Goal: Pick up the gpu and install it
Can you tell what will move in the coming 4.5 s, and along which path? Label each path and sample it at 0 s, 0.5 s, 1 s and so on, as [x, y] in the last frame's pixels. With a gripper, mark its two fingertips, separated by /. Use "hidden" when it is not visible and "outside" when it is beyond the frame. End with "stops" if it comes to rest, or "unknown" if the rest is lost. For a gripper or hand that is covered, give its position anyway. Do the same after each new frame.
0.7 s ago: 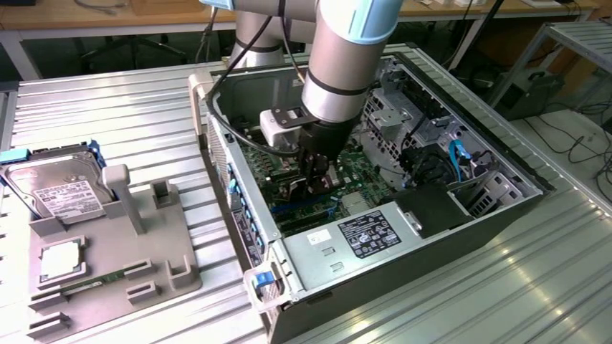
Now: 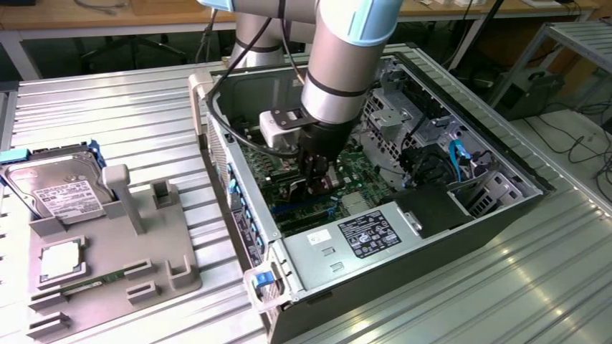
gripper: [302, 189]/[307, 196] [302, 190]/[306, 198] [301, 192]/[305, 200] [301, 192]/[305, 200] [301, 191]/[305, 200] [300, 189]/[306, 200] [304, 178]/[310, 189] [306, 169]/[313, 181] [307, 171]/[312, 179] [309, 175]/[310, 175]

